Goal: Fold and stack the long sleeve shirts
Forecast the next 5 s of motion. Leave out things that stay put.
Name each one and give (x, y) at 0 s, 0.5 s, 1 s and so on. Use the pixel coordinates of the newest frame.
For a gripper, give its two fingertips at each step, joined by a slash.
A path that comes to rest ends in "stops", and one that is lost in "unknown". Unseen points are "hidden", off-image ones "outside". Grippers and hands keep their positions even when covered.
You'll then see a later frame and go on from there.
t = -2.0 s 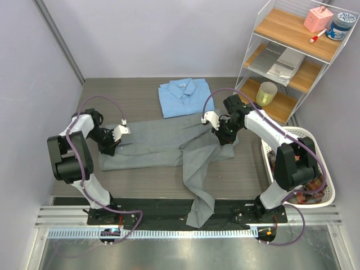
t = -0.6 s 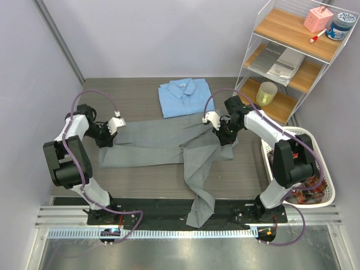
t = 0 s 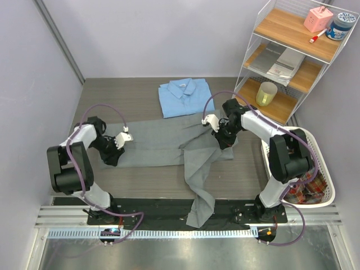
grey long sleeve shirt: (175, 151) (175, 151) (175, 151) (175, 151) (175, 151) (175, 151) (173, 145) (169, 140) (169, 141) (170, 152) (170, 156)
robot's left gripper: (115, 160)/(117, 165) (130, 125)/(136, 144) (153, 137)/(156, 152) (161, 145)/(161, 161) (206, 174)/(195, 188) (215, 189)/(201, 199) (201, 148)/(201, 148) (135, 114)/(148, 116) (128, 140)/(136, 146) (124, 168)/(128, 172) (135, 98)/(146, 106)
robot's right gripper: (222, 148)/(222, 148) (218, 143)/(218, 143) (220, 144)/(220, 144) (218, 143)/(218, 143) (217, 144)/(217, 144) (216, 143)/(216, 143) (216, 144)/(216, 143) (215, 146)/(219, 143) (218, 147)/(222, 144) (225, 165)/(229, 162) (207, 132)/(212, 128)

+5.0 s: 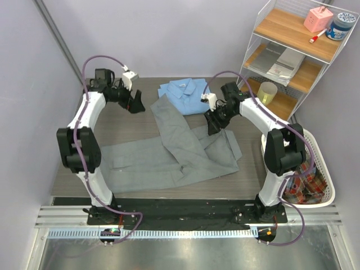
robot's left gripper: (134, 101)/(145, 110) (137, 93)/(149, 98) (128, 96)/(141, 102) (129, 98)/(139, 109) (137, 107)/(140, 126) (149, 120)/(147, 140) (150, 132)/(150, 134) (142, 115)/(142, 115) (137, 107)/(137, 107) (131, 111)/(131, 111) (126, 111)/(126, 111)
robot's right gripper: (209, 134)/(213, 130) (177, 103)/(183, 100) (164, 108)/(169, 105) (161, 115)/(161, 115) (161, 120)/(161, 120) (160, 134)/(160, 134) (162, 134)/(162, 133) (187, 145)/(187, 142) (208, 162)/(208, 161) (216, 163)/(216, 163) (223, 169)/(223, 169)

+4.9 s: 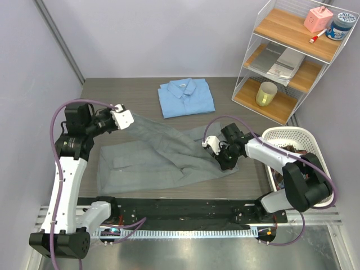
robot's left gripper: (127, 111)/(127, 111) (130, 106)/(131, 106) (134, 105)/(134, 105) (133, 105)/(134, 105) (133, 106)/(133, 106) (133, 107)/(133, 107) (133, 107)/(133, 107) (133, 107)/(134, 107) (137, 111)/(137, 111) (127, 151)/(127, 151) (123, 163)/(123, 163)
robot's right gripper: (222, 168)/(222, 168) (225, 166)/(226, 165) (208, 150)/(214, 143) (201, 151)/(204, 145) (206, 137)/(206, 137) (196, 144)/(201, 137) (194, 140)/(194, 140) (202, 133)/(202, 132) (207, 135)/(207, 135) (211, 147)/(215, 142) (220, 161)/(223, 155)

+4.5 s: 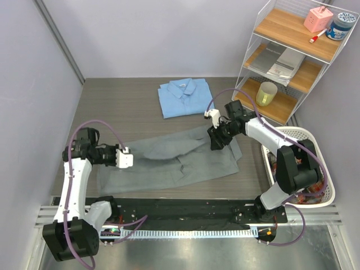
grey long sleeve shirt: (168, 160) (168, 160) (168, 160) (168, 160) (170, 158) (184, 157) (184, 159) (187, 162) (189, 165) (192, 167) (193, 166)
folded light blue shirt: (186, 98) (186, 98) (186, 98) (186, 98) (186, 98) (186, 98) (186, 97) (183, 97) (180, 96) (178, 95) (177, 94)
robot's left gripper: (127, 154)/(127, 155) (122, 161)/(122, 161) (118, 169)/(117, 180) (124, 147)/(125, 163) (131, 156)/(134, 164) (151, 162)/(153, 171) (150, 165)/(152, 173) (160, 178)/(161, 185) (168, 187)/(169, 194) (171, 189)/(172, 196) (169, 166)/(171, 175)
robot's right gripper: (211, 149)/(216, 144) (221, 161)/(224, 156) (223, 163)/(225, 160) (216, 155)/(219, 152) (217, 155)/(220, 152) (227, 137)/(231, 134) (227, 141)/(230, 139) (222, 148)/(226, 145) (216, 142)/(219, 139) (207, 136)/(210, 131) (229, 139)/(233, 134)

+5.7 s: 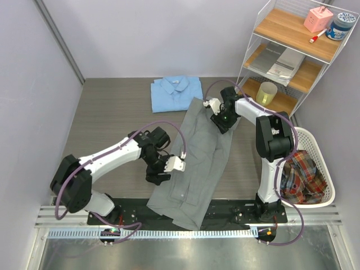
grey long sleeve shirt: (196, 164) (197, 161) (197, 161) (197, 161) (198, 160) (201, 151) (205, 142) (206, 139) (206, 138) (206, 139) (197, 152)
robot's left gripper: (163, 173)/(159, 185) (159, 187)/(149, 203) (159, 199)/(148, 213) (161, 198)/(151, 210) (157, 204)/(157, 204) (169, 184)/(169, 184) (185, 145)/(185, 146) (189, 135)/(189, 135) (187, 116)/(188, 124) (197, 111)/(198, 118) (188, 145)/(189, 149)
robot's right gripper: (223, 133)/(227, 128) (209, 171)/(213, 151) (203, 225)/(194, 206) (205, 223)/(197, 212) (199, 214)/(199, 214) (202, 191)/(202, 190) (215, 159)/(215, 159) (222, 147)/(222, 147) (226, 151)/(230, 140) (228, 141)/(240, 128) (225, 137)/(239, 126)

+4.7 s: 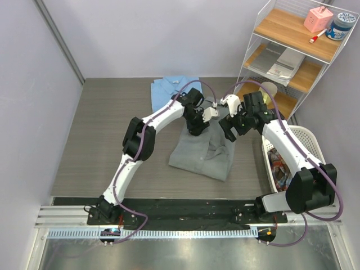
grey long sleeve shirt: (205, 140) (189, 165) (184, 172) (184, 172) (184, 172) (184, 172) (184, 171) (183, 167) (181, 161) (180, 157) (180, 157)
robot's left gripper: (198, 131)/(199, 136) (173, 163)/(174, 167) (162, 116)/(165, 119) (164, 119)/(166, 121) (187, 111)/(191, 114) (162, 122)/(169, 127) (148, 144)/(156, 148) (157, 135)/(158, 135) (149, 123)/(154, 124) (162, 140)/(166, 145) (170, 146)/(172, 153)
robot's right gripper: (226, 137)/(240, 125) (220, 139)/(233, 129) (210, 135)/(221, 128) (215, 128)/(226, 122) (217, 127)/(229, 122) (206, 134)/(216, 129) (203, 145)/(214, 142) (204, 138)/(205, 138) (201, 125)/(208, 125) (207, 146)/(214, 142) (201, 165)/(207, 160)

